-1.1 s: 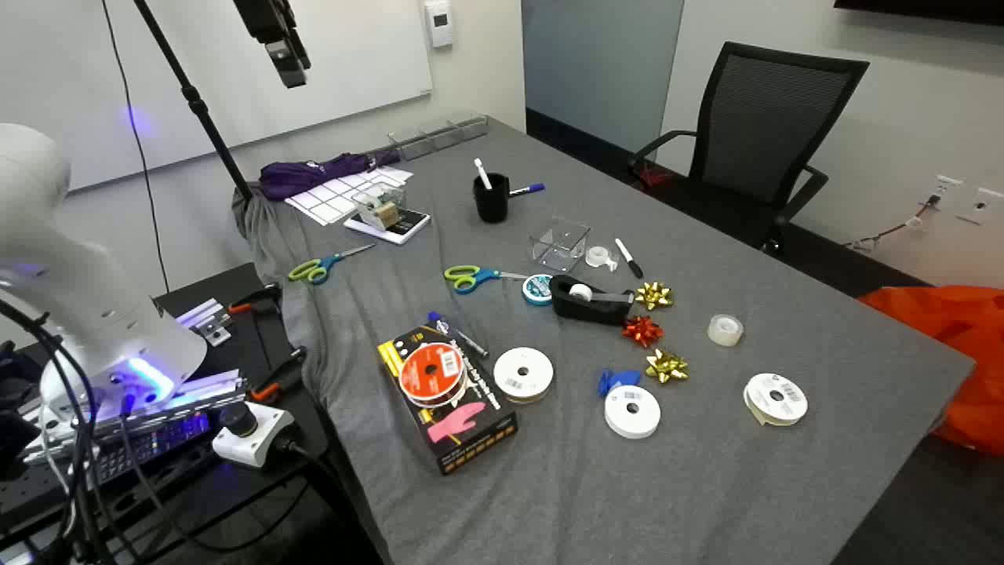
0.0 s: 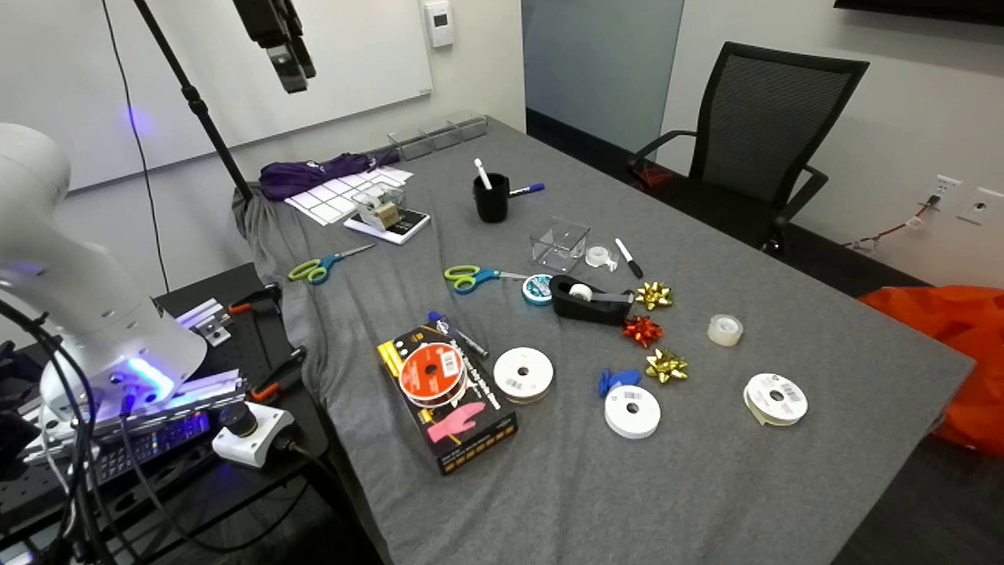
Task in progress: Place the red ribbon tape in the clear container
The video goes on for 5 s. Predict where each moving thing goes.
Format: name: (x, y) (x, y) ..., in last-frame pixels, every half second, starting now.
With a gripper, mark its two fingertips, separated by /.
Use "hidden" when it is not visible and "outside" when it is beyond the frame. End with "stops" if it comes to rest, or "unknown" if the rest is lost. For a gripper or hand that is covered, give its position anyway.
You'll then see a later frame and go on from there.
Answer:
robot gripper: (296, 89)/(311, 75) (328, 147)/(350, 134) (378, 221)/(405, 200) (422, 254)/(452, 231) (454, 279)/(486, 254) (458, 296)/(489, 269) (447, 321)/(483, 292) (437, 338)/(478, 309) (430, 359)/(466, 333) (433, 371)/(458, 356) (441, 367)/(451, 360)

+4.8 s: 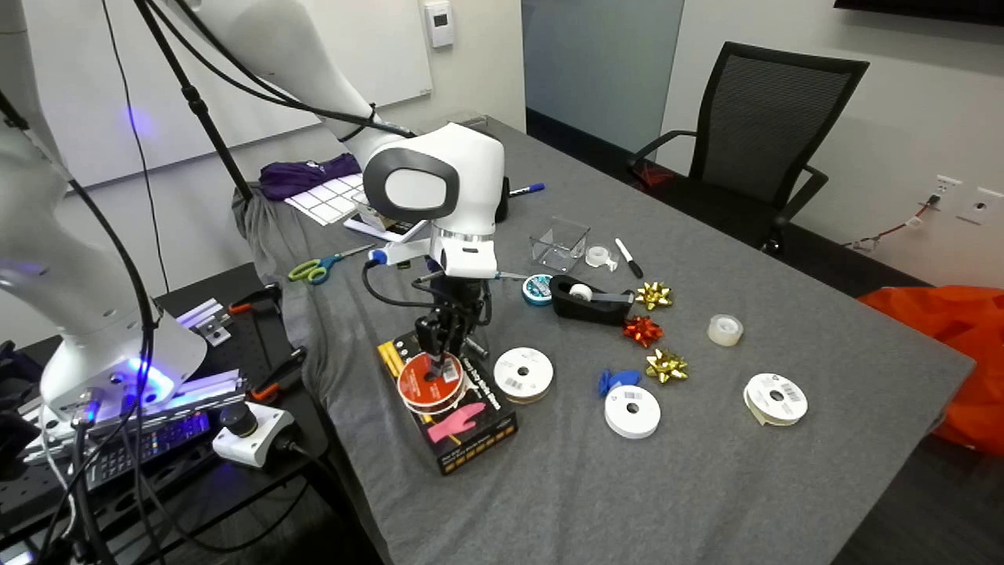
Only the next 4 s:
red ribbon spool: (431, 381) (430, 383) (438, 380) (456, 331) (480, 268) (524, 220) (554, 202) (553, 201) (560, 223)
robot gripper: (438, 370)/(452, 361) (446, 362)/(450, 359) (450, 355)/(455, 352) (460, 307)/(465, 303) (480, 246)/(485, 243) (527, 217)/(532, 213) (557, 206)/(562, 201) (554, 204)/(559, 199) (560, 224)/(565, 220)

